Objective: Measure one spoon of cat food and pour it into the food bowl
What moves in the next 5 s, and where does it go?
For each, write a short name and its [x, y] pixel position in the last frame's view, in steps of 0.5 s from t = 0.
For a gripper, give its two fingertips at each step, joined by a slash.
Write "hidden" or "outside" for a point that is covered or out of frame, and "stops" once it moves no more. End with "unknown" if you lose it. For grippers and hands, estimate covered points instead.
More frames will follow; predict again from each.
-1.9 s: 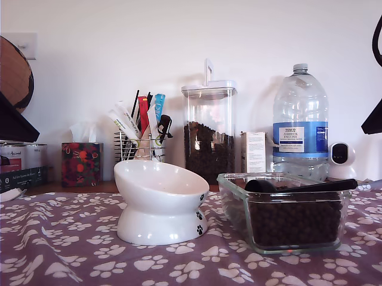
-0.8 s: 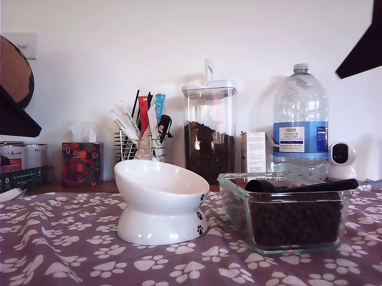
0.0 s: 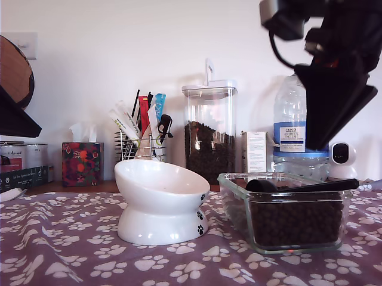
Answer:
black measuring spoon: [296, 188] [296, 188] [296, 188] [296, 189] [295, 189] [296, 186] [302, 174] [308, 163] [306, 165] [304, 168] [304, 172]
right gripper: [308, 147]/[317, 148] [311, 167]/[320, 168] [315, 183]/[324, 185] [317, 187]/[325, 190] [319, 188]/[327, 190] [322, 184]/[329, 187] [330, 169]/[336, 172] [338, 152]/[342, 157] [338, 152]/[343, 157] [339, 151]/[343, 156] [341, 153]/[345, 159]

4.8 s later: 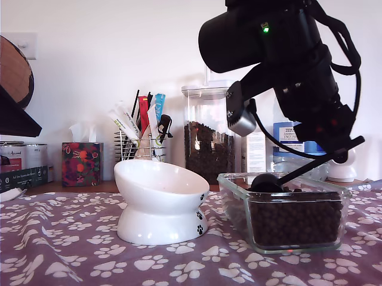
black measuring spoon: [303, 170] [305, 175] [308, 179] [310, 183] [310, 181] [310, 179] [309, 182] [308, 185] stops
left gripper: [41, 129]/[38, 136] [43, 127]/[39, 135] [45, 126]/[41, 134] [46, 125]/[42, 133] [46, 125]/[43, 133] [47, 125]/[44, 132] [49, 122]/[46, 130] [51, 120]/[48, 128] [52, 119]/[49, 127] [53, 118]/[50, 126] [54, 116]/[51, 125]
right gripper: [339, 150]/[343, 156] [343, 158]/[348, 164] [348, 165]/[352, 171] [354, 172]/[358, 178] [361, 171]/[366, 178] [367, 168]/[372, 175] [363, 171]/[368, 177] [360, 174]/[365, 179] [360, 176]/[366, 181] [362, 179]/[368, 185] [362, 180]/[367, 187]

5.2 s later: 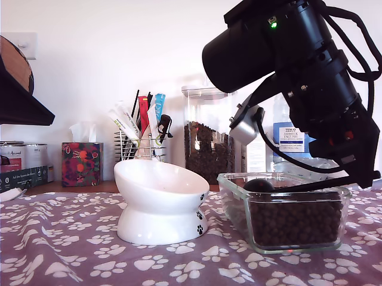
black measuring spoon: [307, 186] [307, 185] [308, 183] [311, 177] [304, 169] [281, 113] [283, 120] [301, 150] [307, 177] [300, 185] [292, 188]
left gripper: [54, 116]/[51, 125] [56, 115]/[52, 123] [56, 114]/[53, 123] [56, 114]/[53, 123] [56, 114]/[53, 123] [56, 113]/[53, 122] [56, 112]/[53, 120] [57, 110]/[54, 119] [58, 108]/[55, 116] stops
right gripper: [361, 181]/[366, 187] [364, 178]/[369, 184] [363, 177]/[368, 182] [365, 175]/[371, 180] [347, 177]/[357, 177] [309, 123]/[320, 125] [306, 136]/[318, 142] [317, 152]/[327, 163] [322, 183]/[333, 192] [317, 188]/[331, 199] [315, 185]/[333, 201]

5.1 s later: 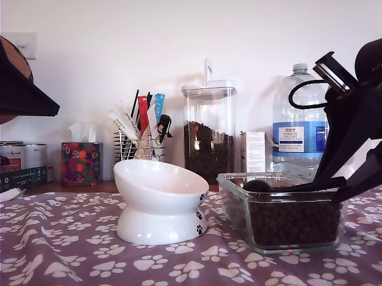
black measuring spoon: [290, 188] [290, 188] [290, 188] [290, 188] [289, 188] [279, 167] [266, 90] hidden hidden hidden hidden
left gripper: [59, 106]/[56, 114] [59, 106]/[56, 114] [59, 106]/[56, 114] [61, 104]/[58, 112] [64, 98]/[61, 106] [67, 92]/[64, 102] [79, 56]/[76, 66] [100, 9]/[101, 16] outside outside outside
right gripper: [315, 185]/[334, 202] [329, 177]/[350, 188] [332, 187]/[352, 190] [327, 189]/[342, 190] [332, 194]/[345, 195] [320, 170]/[331, 170] [299, 88]/[310, 92] outside outside outside outside

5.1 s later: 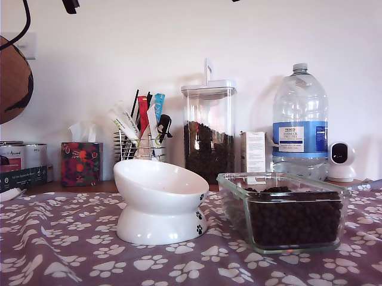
right gripper: outside outside outside outside outside outside outside outside [162, 3]/[165, 4] [165, 17]/[176, 18] [168, 31]/[188, 32]

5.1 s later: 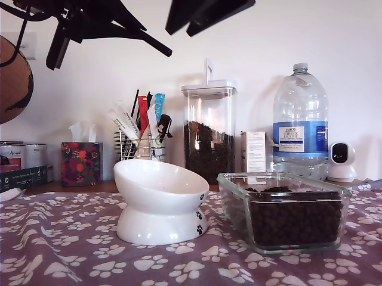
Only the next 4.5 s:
black measuring spoon: [127, 25] [131, 18] [138, 16] [145, 15] [155, 15] [174, 25] [231, 69] [281, 112] [312, 155] [317, 170]
left gripper: [146, 30]/[143, 38] [150, 21]/[147, 29] [156, 19]/[153, 27] [163, 18]/[159, 26] [166, 10]/[164, 24] [167, 3]/[165, 26] [160, 28]/[152, 49] [115, 56]/[111, 63] [87, 17]/[82, 26] outside
right gripper: [169, 33]/[190, 35] [157, 35]/[179, 38] [152, 45]/[170, 48] [157, 47]/[167, 49] [166, 50]/[174, 52] [188, 61]/[195, 62] [252, 96]/[259, 97] [308, 131]/[316, 133] [347, 163]/[355, 168] [368, 170]/[375, 176]

